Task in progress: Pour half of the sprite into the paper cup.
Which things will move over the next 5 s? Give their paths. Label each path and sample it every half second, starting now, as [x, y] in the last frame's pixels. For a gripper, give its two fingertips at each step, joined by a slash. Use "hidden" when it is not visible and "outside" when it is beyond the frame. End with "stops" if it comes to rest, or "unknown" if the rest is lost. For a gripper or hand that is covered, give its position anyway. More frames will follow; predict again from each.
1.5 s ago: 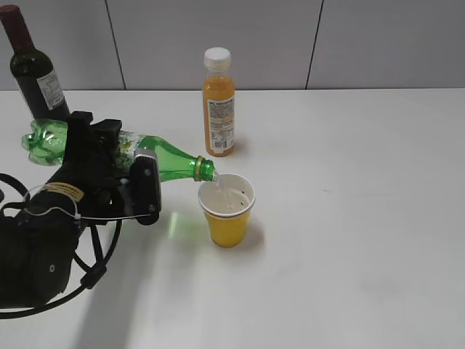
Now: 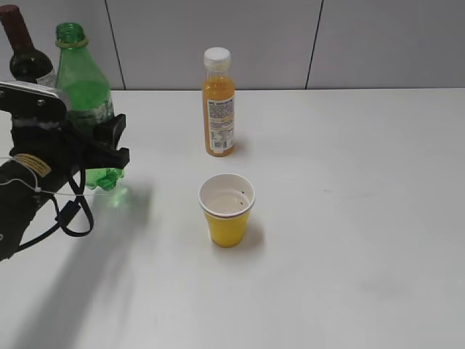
green Sprite bottle: [89, 111] [80, 76] [99, 103] [101, 110] [106, 109] stops
robot's left gripper: [88, 110]/[118, 118] [82, 77]/[112, 81] [100, 100]/[128, 105] [101, 109]/[131, 112] [86, 104]/[129, 109] [58, 115]/[102, 121] [21, 108]/[68, 115] [22, 131]/[63, 139] outside/[23, 98] outside outside

